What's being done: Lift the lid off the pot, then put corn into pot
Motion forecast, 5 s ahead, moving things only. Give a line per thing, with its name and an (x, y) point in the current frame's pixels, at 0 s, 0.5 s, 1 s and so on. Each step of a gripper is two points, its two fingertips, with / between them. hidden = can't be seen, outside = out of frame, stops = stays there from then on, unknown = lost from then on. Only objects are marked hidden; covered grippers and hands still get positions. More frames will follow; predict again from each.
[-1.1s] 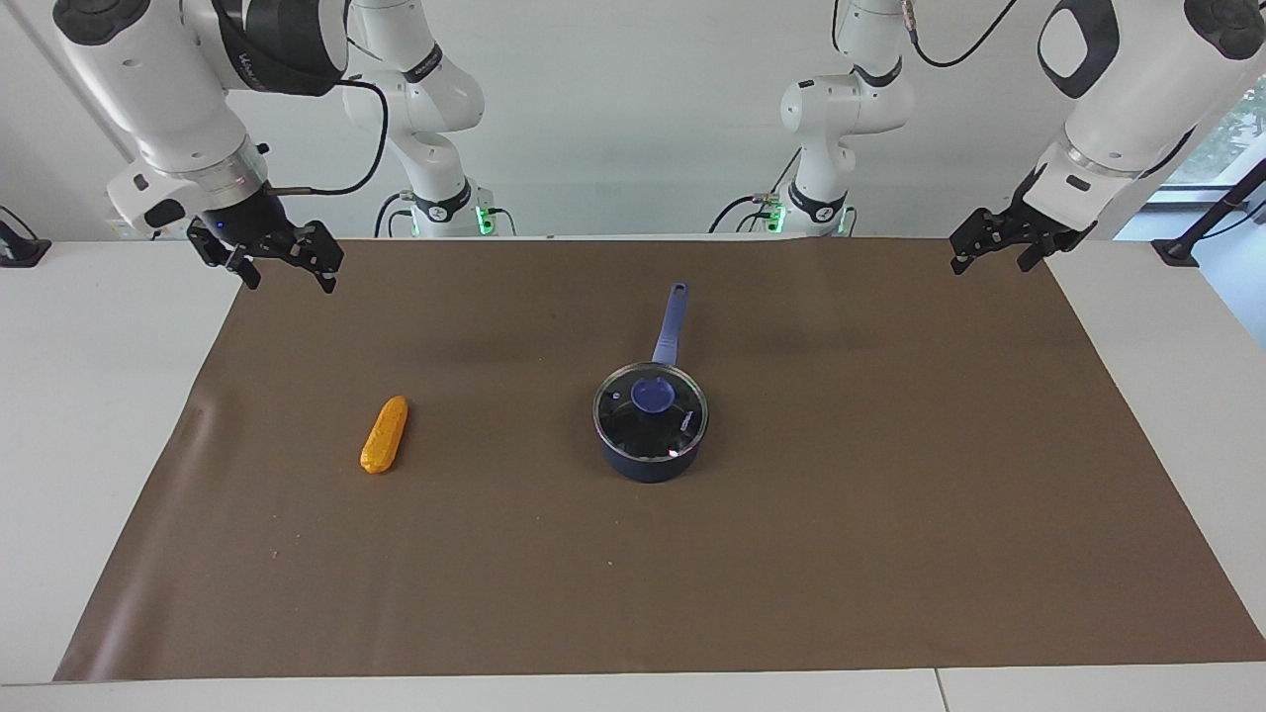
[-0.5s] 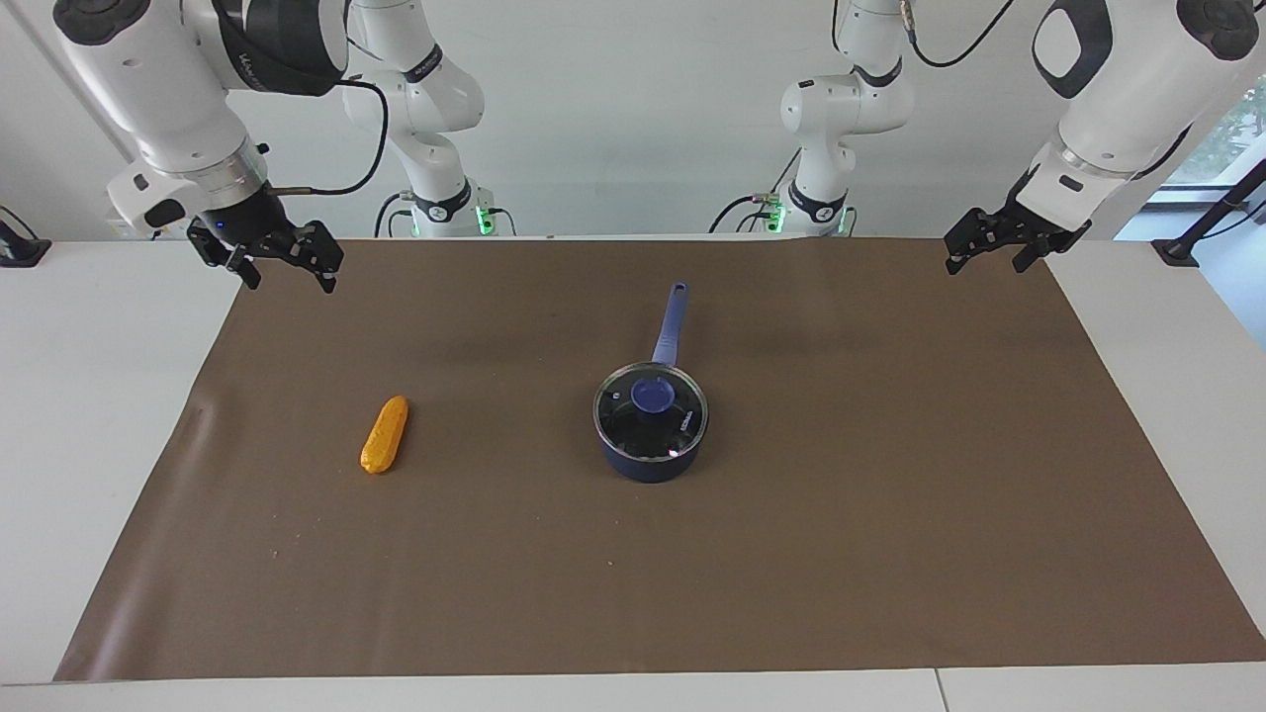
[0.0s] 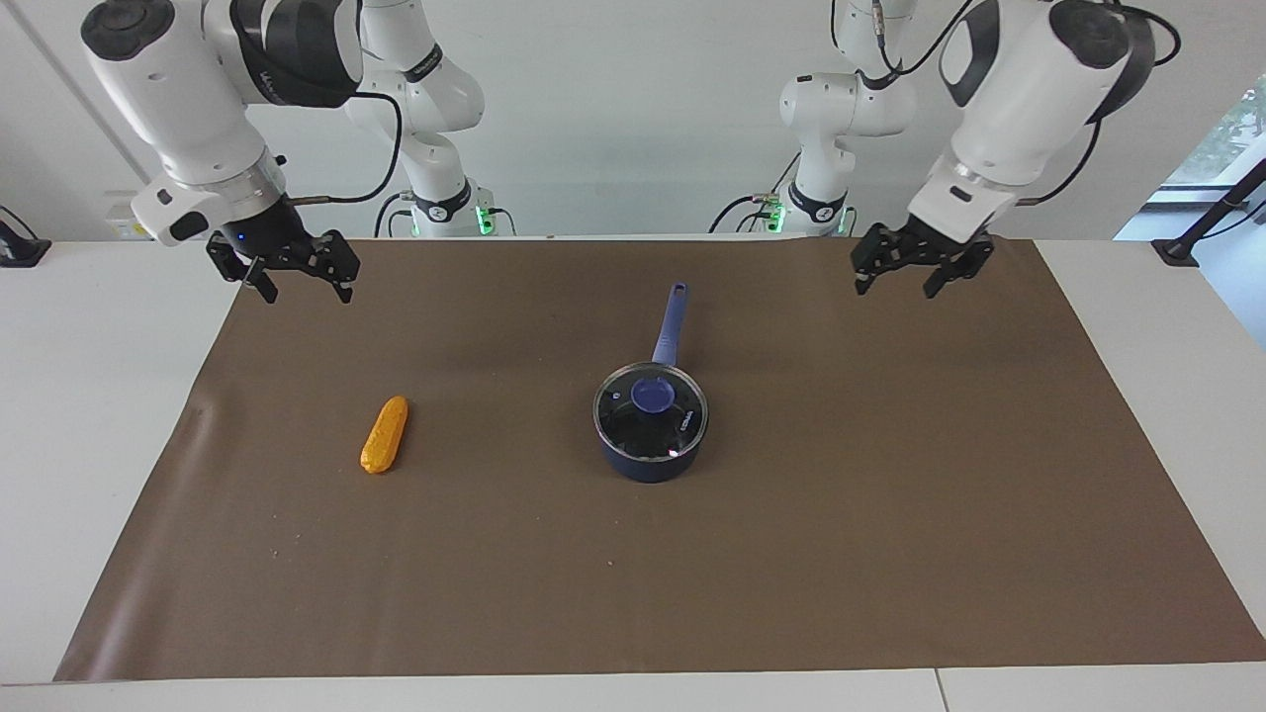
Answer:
yellow corn cob: (384, 435) (384, 435) (384, 435) (382, 430) (389, 410) (413, 377) (419, 379) (419, 380) (423, 384) (483, 385) (606, 392)
glass lid with blue knob: (651, 409) (651, 409) (651, 409) (651, 409) (651, 409) (651, 409) (651, 409) (651, 409) (661, 400) (756, 392) (925, 409)
robot's left gripper: (860, 291)/(923, 294) (680, 372)/(742, 375) (631, 388)/(692, 391) (630, 398)/(690, 401) (630, 405)/(689, 408) (622, 404)/(681, 409) (622, 404)/(681, 409) (631, 407)/(672, 410) (634, 401)/(674, 403) (713, 380)/(757, 378) (956, 413)/(996, 409)
robot's right gripper: (276, 299)/(346, 299) (354, 374)/(414, 371) (362, 420)/(414, 421) (380, 422)/(402, 422) (371, 384)/(396, 383) (403, 354)/(429, 353) (411, 357)/(437, 356) (411, 359)/(437, 357) (412, 362)/(438, 360) (465, 365)/(491, 364) (614, 377)/(638, 376)

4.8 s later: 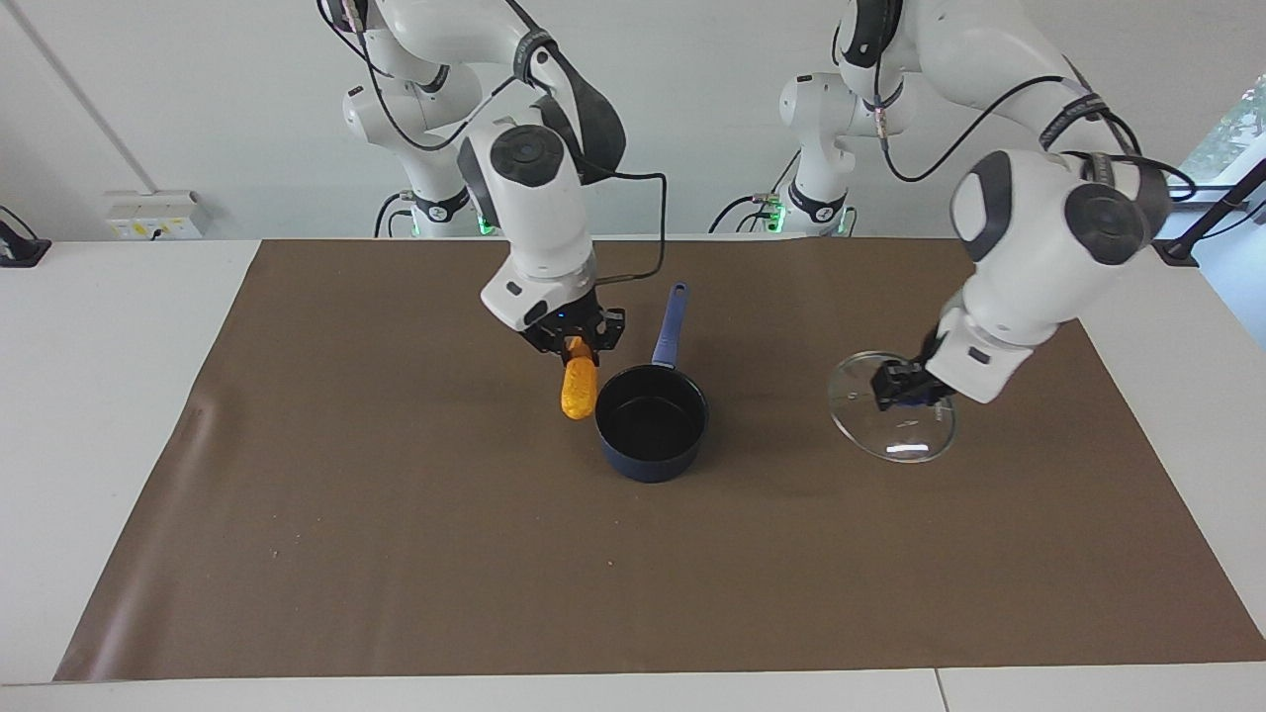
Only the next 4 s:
yellow corn cob: (578, 380) (656, 413) (652, 424) stops
glass lid with blue knob: (892, 405) (984, 415) (968, 414) stops
robot's left gripper: (881, 405)/(923, 400) (982, 417)/(1017, 412) (962, 415)/(996, 411) (958, 417)/(993, 416) (959, 417)/(994, 417) (963, 414)/(1017, 418) (962, 350)/(1023, 349) (959, 262)/(1021, 262) (948, 266)/(1014, 267)
robot's right gripper: (566, 363)/(591, 363) (645, 401)/(669, 400) (638, 405)/(668, 404) (573, 409)/(635, 410) (333, 343)/(405, 345) (265, 280)/(339, 279) (243, 293)/(316, 291) stops

